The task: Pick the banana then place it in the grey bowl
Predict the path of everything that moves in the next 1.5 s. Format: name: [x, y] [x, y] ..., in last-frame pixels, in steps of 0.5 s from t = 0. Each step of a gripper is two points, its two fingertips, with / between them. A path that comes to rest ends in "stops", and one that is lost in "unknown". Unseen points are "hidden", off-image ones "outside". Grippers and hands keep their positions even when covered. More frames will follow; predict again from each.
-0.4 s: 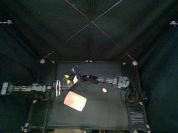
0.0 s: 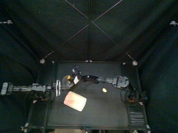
yellow banana: [69, 79] [70, 83] stops
right gripper: [68, 80]/[70, 76] [79, 81]/[81, 77] [91, 86]/[92, 81] [97, 88]/[98, 82]

